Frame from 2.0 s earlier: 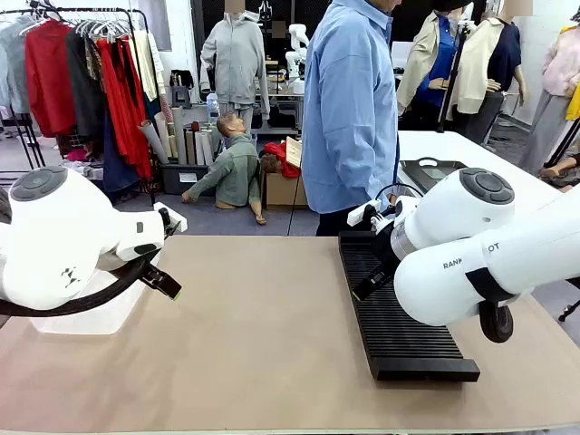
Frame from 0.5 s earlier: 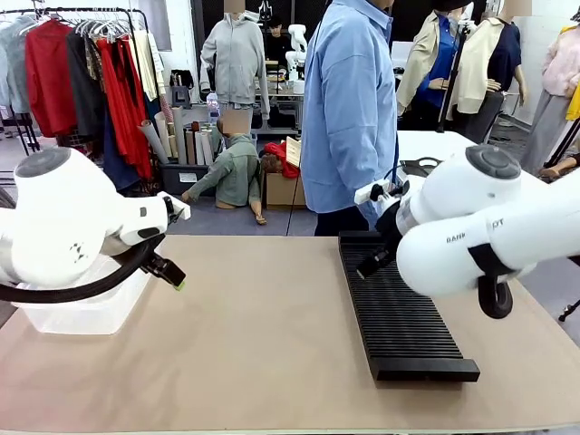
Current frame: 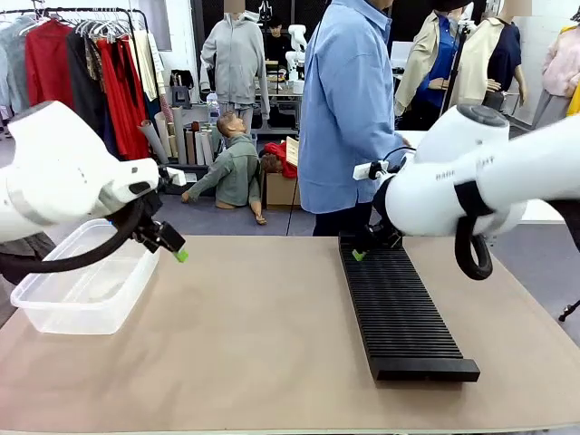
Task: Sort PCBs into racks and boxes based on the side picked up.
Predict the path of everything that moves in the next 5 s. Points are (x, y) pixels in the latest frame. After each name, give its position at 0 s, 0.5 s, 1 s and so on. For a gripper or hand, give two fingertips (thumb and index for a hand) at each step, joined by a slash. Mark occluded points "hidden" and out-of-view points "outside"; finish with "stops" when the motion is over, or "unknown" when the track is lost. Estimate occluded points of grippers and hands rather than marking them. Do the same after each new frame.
black tray: hidden hidden (432, 149) (396, 159) (324, 177) (277, 191) (276, 195) (287, 194) (280, 193) (269, 205) (266, 211)
green circuit board: hidden hidden hidden (373, 163) (297, 179) (250, 192) (252, 193) (267, 185) (266, 183) (264, 184) (267, 194)
green circuit board: hidden hidden hidden (395, 156) (340, 176) (302, 192) (302, 196) (312, 195) (305, 195) (295, 204) (292, 208)
hand on the left: outside (391, 183)/(392, 193) (436, 160)/(431, 168) (359, 162)/(354, 172) (262, 170)/(259, 184) (222, 180)/(208, 192) (265, 182)/(226, 190) (269, 181)/(246, 179) (265, 178)/(252, 177) (266, 174)/(272, 170) (267, 183)/(274, 178)
hand on the right: (410, 145)/(413, 150) outside (420, 130)/(415, 137) (420, 140)/(418, 148) (372, 169)/(379, 173) (341, 184)/(341, 196) (341, 188)/(342, 201) (351, 189)/(351, 201) (343, 188)/(344, 200) (333, 195)/(333, 208) (328, 198)/(329, 212)
robot's left gripper: (196, 264)/(169, 254) (186, 236)/(163, 239) (153, 213)/(138, 231) (126, 198)/(116, 223) (125, 193)/(122, 222) stops
robot's right gripper: (388, 243)/(357, 254) (392, 237)/(361, 233) (419, 228)/(398, 207) (445, 211)/(441, 178) (451, 213)/(450, 178) stops

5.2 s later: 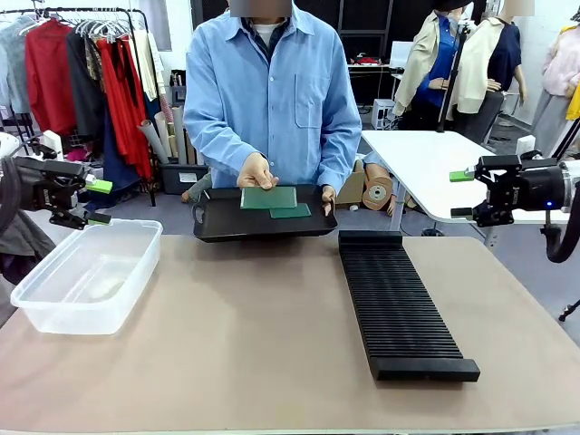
green circuit board: (268, 198) (266, 202) (265, 206) (271, 209) (275, 210) (281, 210) (285, 209) (288, 210) stops
hand on the left: (268, 187)/(275, 181) (266, 190)/(275, 185) (265, 194)/(274, 188) (272, 196)/(280, 191) (275, 197)/(283, 192) (280, 197)/(287, 192) (284, 196)/(291, 191) (286, 197)/(293, 191) stops
robot's right gripper: (452, 213)/(451, 178) (450, 214)/(450, 179) (428, 219)/(429, 185) (396, 221)/(396, 190) (363, 228)/(365, 201) (341, 223)/(344, 197) (321, 225)/(325, 199) (306, 219)/(310, 192) (303, 215)/(306, 191) (300, 207)/(301, 195) (299, 201)/(299, 201)

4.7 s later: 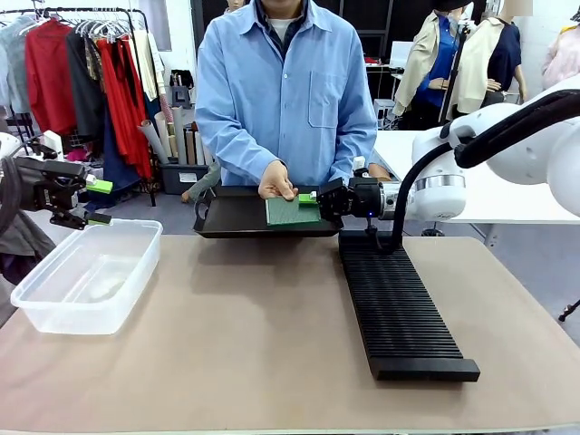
black tray: (267, 211) (266, 212) (266, 213) (264, 213) (262, 214) (257, 214) stops
green circuit board: (293, 210) (291, 211) (293, 212) (293, 212) (293, 211) (293, 211) (294, 210) (303, 202) (312, 194) (342, 190) (372, 197)
hand on the left: (290, 198)/(296, 192) (288, 199)/(295, 193) (289, 200)/(295, 193) (261, 196)/(263, 196) (229, 197)/(227, 201) (193, 210)/(185, 212) (190, 204)/(184, 209) (191, 203)/(185, 208) (192, 202)/(186, 207) (195, 200)/(188, 205) (188, 199)/(183, 206)
robot's right gripper: (300, 203)/(300, 197) (298, 202)/(298, 201) (299, 203)/(299, 203) (299, 203)/(299, 203) (299, 203)/(299, 202) (299, 203)/(299, 202) (299, 203)/(299, 202) (299, 203)/(299, 203) (313, 189)/(313, 188) (348, 180)/(348, 179) (377, 188)/(378, 187)

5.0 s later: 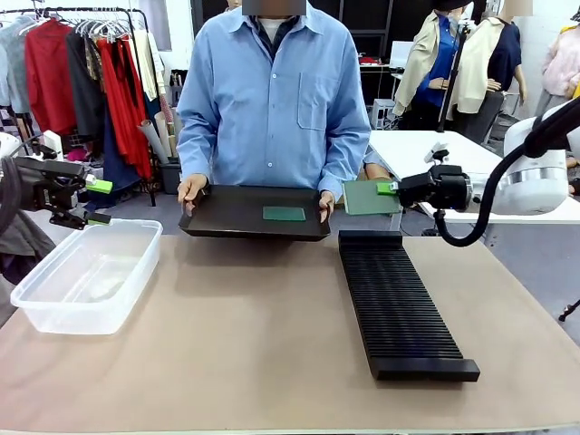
green circuit board: (372, 197) (395, 211) (398, 228) (395, 238) (392, 248) (390, 257) (390, 257) (390, 257) (390, 258) stops
robot's right gripper: (377, 188)/(378, 187) (402, 202)/(403, 202) (408, 220)/(408, 220) (399, 224)/(400, 224) (397, 238)/(397, 238) (397, 250)/(398, 250) (397, 250)/(397, 251) (397, 250)/(397, 251) (398, 251)/(398, 252) (396, 253)/(396, 254) (394, 253)/(394, 254)

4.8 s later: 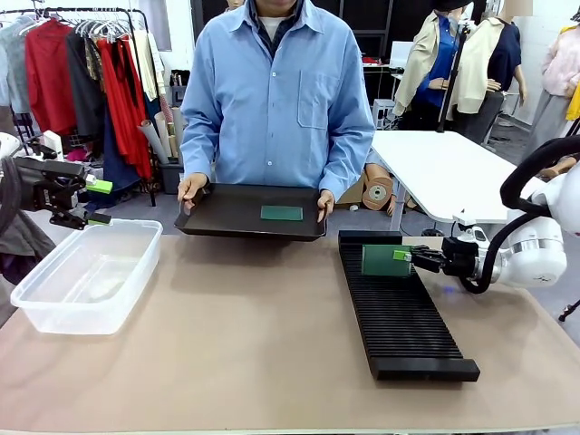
hand on the right: (321, 205)/(319, 221) (320, 204)/(319, 220) (320, 204)/(319, 219) (319, 203)/(318, 218) (318, 201)/(319, 215) (286, 195)/(290, 210) (270, 196)/(277, 208) (272, 200)/(285, 208) (275, 199)/(294, 204) (281, 199)/(289, 198) (287, 199)/(285, 192)
robot's right gripper: (394, 253)/(394, 254) (393, 254)/(393, 254) (391, 255)/(391, 256) (392, 256)/(392, 256) (391, 253)/(395, 258) (394, 250)/(402, 260) (394, 251)/(402, 261) (394, 251)/(402, 261) (394, 251)/(402, 261) (393, 249)/(401, 259) (388, 222)/(396, 233)

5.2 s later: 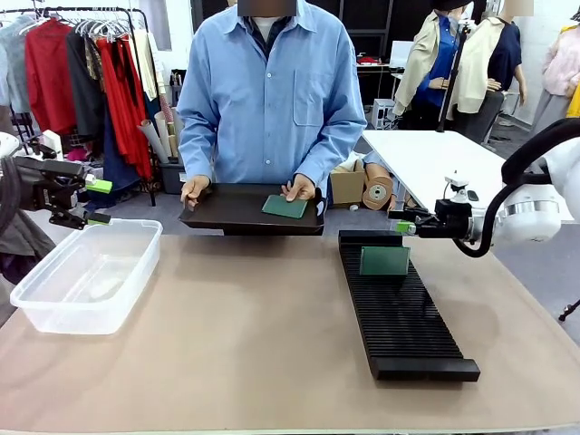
black tray: (252, 208) (257, 209) (262, 209) (266, 209) (260, 210) (254, 211) (253, 211) (252, 210) (252, 211) (254, 212) (259, 213)
green circuit board: (285, 207) (285, 201) (285, 195) (285, 187) (279, 176) (269, 182) (265, 185) (265, 188) (270, 191) (274, 194) (276, 197)
hand on the left: (193, 197)/(184, 202) (198, 197)/(189, 202) (202, 197)/(194, 202) (206, 196)/(197, 201) (200, 198)/(192, 202) (192, 203)/(184, 207) (190, 204)/(182, 208) (189, 204)/(181, 209) (189, 206)/(181, 210) (191, 207)/(183, 212) (195, 206)/(186, 212)
hand on the right: (289, 199)/(283, 189) (287, 192)/(282, 185) (284, 184)/(281, 180) (283, 175)/(280, 172) (276, 165)/(271, 162) (264, 170)/(259, 167) (261, 172)/(257, 169) (261, 175)/(257, 171) (266, 178)/(261, 174) (270, 181)/(265, 176) (272, 183)/(267, 178)
robot's right gripper: (389, 216)/(397, 226) (391, 212)/(400, 214) (395, 222)/(401, 207) (400, 220)/(406, 195) (403, 222)/(409, 189) (403, 223)/(409, 190) (403, 223)/(409, 190) (403, 223)/(409, 190) (403, 223)/(409, 190) (395, 223)/(400, 191) (367, 226)/(369, 197)

